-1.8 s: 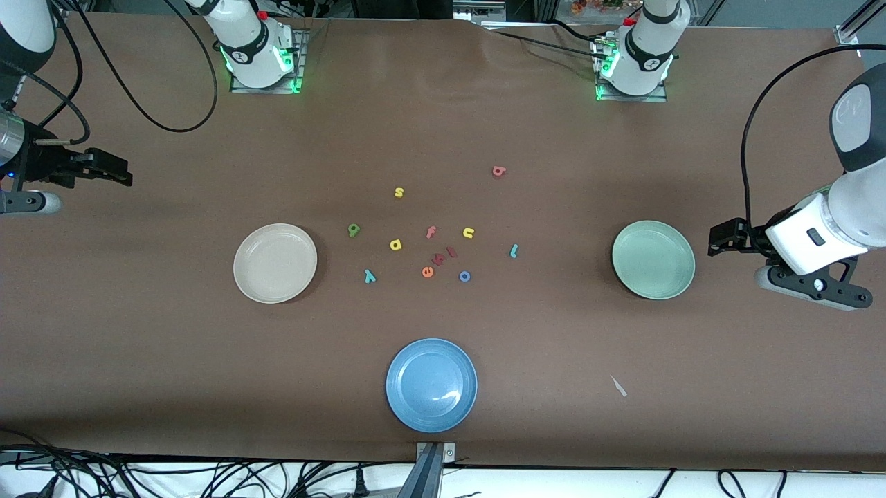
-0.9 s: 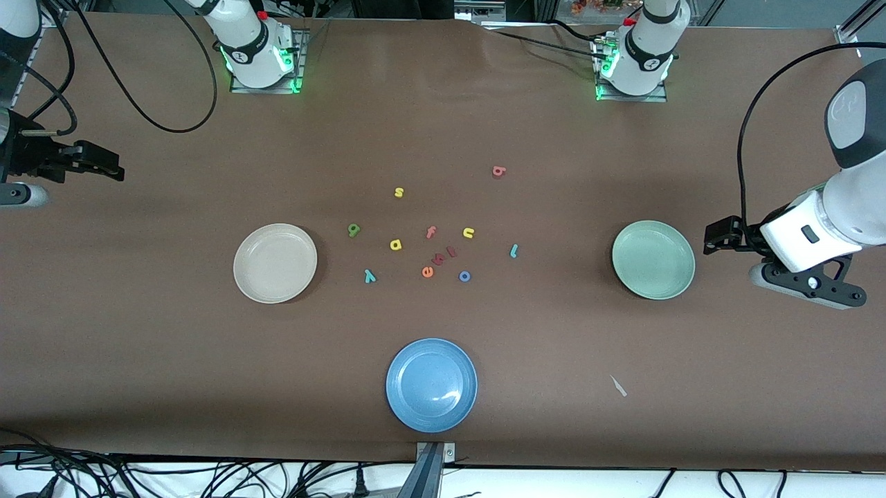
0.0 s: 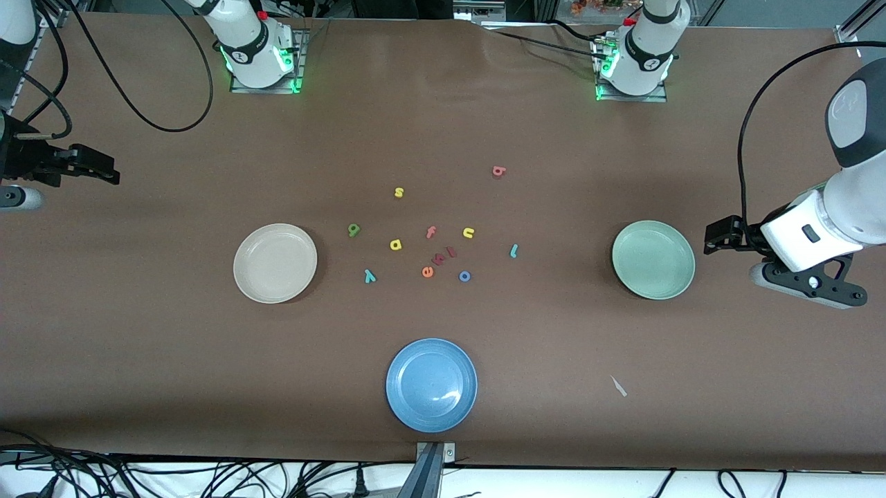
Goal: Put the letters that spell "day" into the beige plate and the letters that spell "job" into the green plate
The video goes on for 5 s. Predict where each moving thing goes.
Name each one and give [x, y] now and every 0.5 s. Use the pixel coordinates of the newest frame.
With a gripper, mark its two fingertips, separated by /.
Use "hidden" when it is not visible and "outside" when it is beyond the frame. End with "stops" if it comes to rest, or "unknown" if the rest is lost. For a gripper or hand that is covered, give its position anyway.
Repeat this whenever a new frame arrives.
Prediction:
robot's left gripper: [707, 249]/[760, 264] [707, 249]/[760, 264] [707, 248]/[760, 263] [707, 247]/[760, 262] [707, 247]/[760, 262] [707, 247]/[760, 262] [707, 247]/[760, 262] [707, 247]/[760, 262] [706, 247]/[759, 262] [647, 234]/[699, 247] [544, 184]/[590, 194]
robot's right gripper: [63, 182]/[117, 180] [61, 181]/[115, 179] [59, 181]/[113, 178] [62, 184]/[116, 181] [68, 186]/[121, 183] [70, 187]/[123, 184] [76, 188]/[127, 185] [76, 190]/[127, 187] [77, 191]/[128, 188] [88, 193]/[138, 188] [113, 200]/[162, 197]

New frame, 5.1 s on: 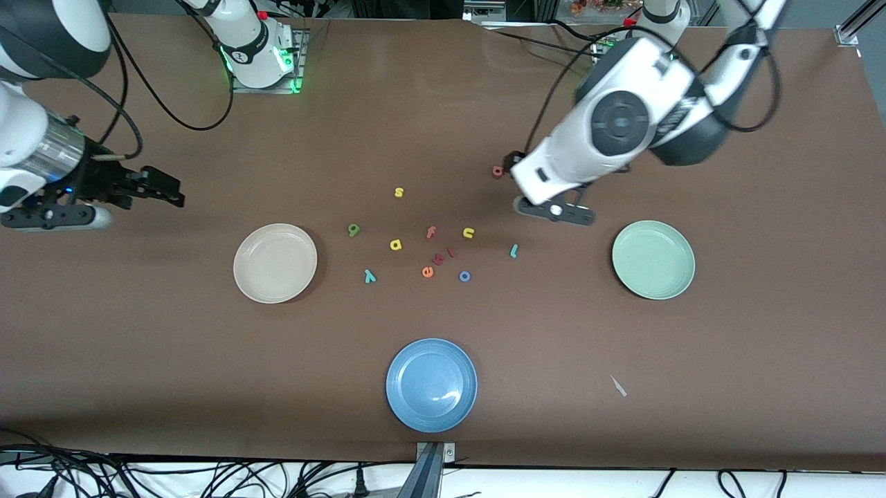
robot's left gripper: [517, 174]/[561, 183] [473, 149]/[510, 159] [482, 151]/[514, 158] [477, 153]/[506, 160] [484, 161]/[513, 167] [481, 168]/[509, 171] [482, 169]/[505, 172] stops
robot's right gripper: [129, 204]/[178, 202] [206, 224]/[252, 227] [278, 234]/[320, 242] [307, 241]/[346, 253] [318, 240]/[353, 250] [322, 231]/[355, 240] [332, 227]/[364, 236] [336, 225]/[367, 235] [340, 228]/[368, 236] [351, 233]/[363, 236] [349, 232]/[359, 234]

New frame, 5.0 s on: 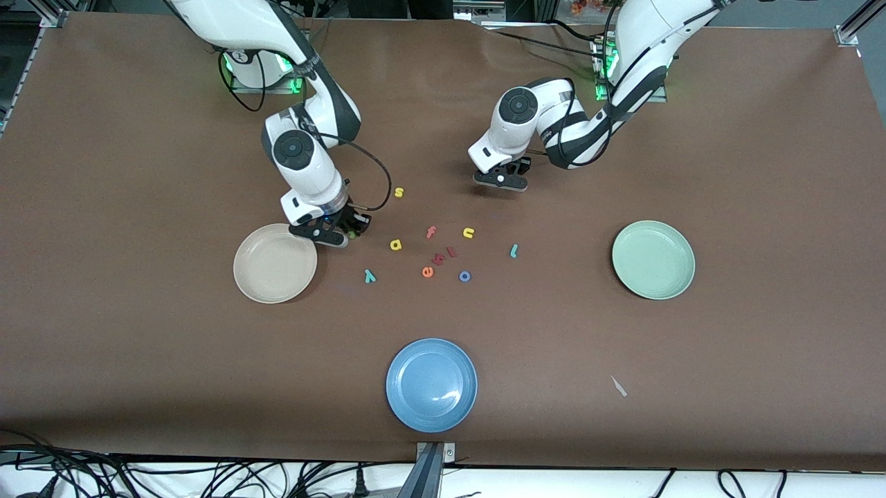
green letter d: [350, 232] hidden hidden [263, 267] hidden hidden hidden [256, 275] stops
robot's left gripper: [489, 171]/[507, 174] [490, 168]/[503, 170] [491, 168]/[503, 170] [504, 196]/[516, 198] [582, 229]/[595, 231] [657, 238]/[669, 243] [671, 242]/[686, 248] [629, 253]/[665, 264] [537, 243]/[573, 245] [501, 246]/[529, 247] [502, 250]/[525, 251]
robot's right gripper: [347, 231]/[357, 234] [271, 234]/[284, 235] [228, 246]/[240, 246] [228, 247]/[255, 246] [265, 251]/[294, 253] [329, 264]/[358, 267] [348, 271]/[375, 273] [349, 274]/[375, 276] [353, 274]/[378, 276] [357, 275]/[375, 277] [363, 277]/[371, 277]

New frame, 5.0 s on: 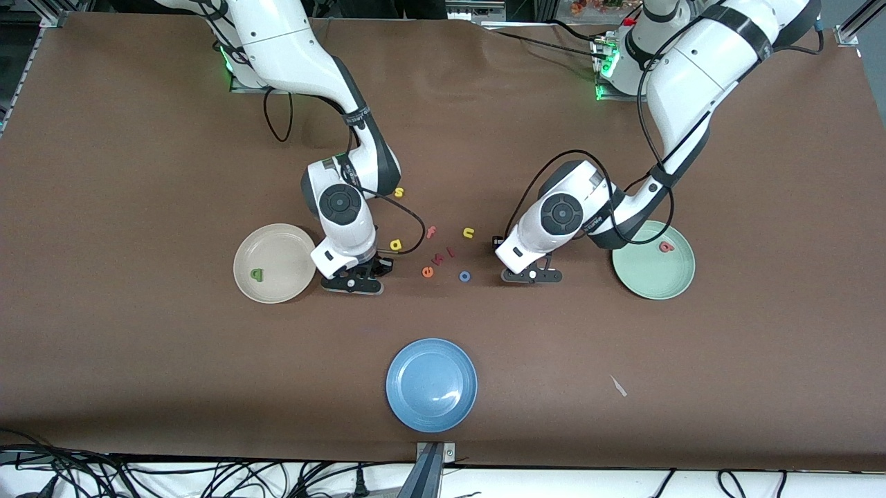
teal letter y: hidden [352, 282] [281, 280] [270, 275] [275, 275] stops
robot's left gripper: [502, 250]/[525, 251] [504, 249]/[519, 250] [511, 251]/[515, 252] [583, 248]/[587, 249] [637, 245]/[641, 246] [631, 243]/[647, 249] [558, 250]/[596, 249] [494, 255]/[528, 243] [467, 267]/[495, 245] [458, 284]/[482, 260] [456, 280]/[472, 263]
robot's right gripper: [363, 276]/[371, 277] [347, 277]/[354, 277] [274, 273]/[281, 273] [262, 266]/[268, 265] [251, 262]/[280, 260] [307, 254]/[340, 256] [374, 248]/[404, 252] [376, 251]/[406, 255] [378, 248]/[407, 252] [382, 249]/[403, 251] [387, 249]/[398, 250]

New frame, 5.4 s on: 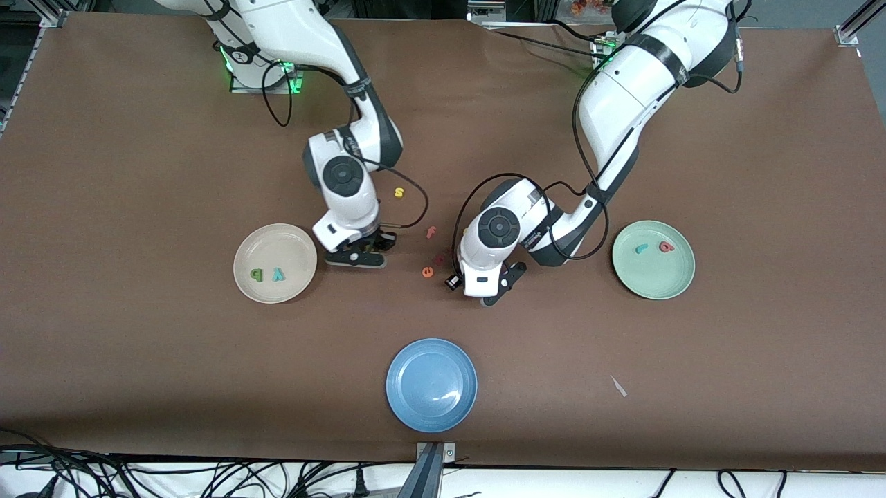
robot's left gripper: [454, 281]/[469, 267] [458, 279]/[464, 272] [491, 279]/[499, 273] [582, 265]/[592, 262] [631, 263]/[641, 262] [618, 272]/[653, 268] [639, 278]/[684, 275] [680, 273]/[726, 283] [693, 278]/[742, 286] [703, 284]/[753, 290] [699, 279]/[749, 284]
robot's right gripper: [363, 251]/[375, 252] [280, 253]/[293, 252] [255, 249]/[280, 247] [204, 251]/[245, 252] [169, 263]/[213, 264] [157, 264]/[204, 264] [176, 248]/[220, 248] [121, 230]/[169, 227] [89, 191]/[144, 192] [81, 174]/[136, 175] [85, 171]/[140, 172]

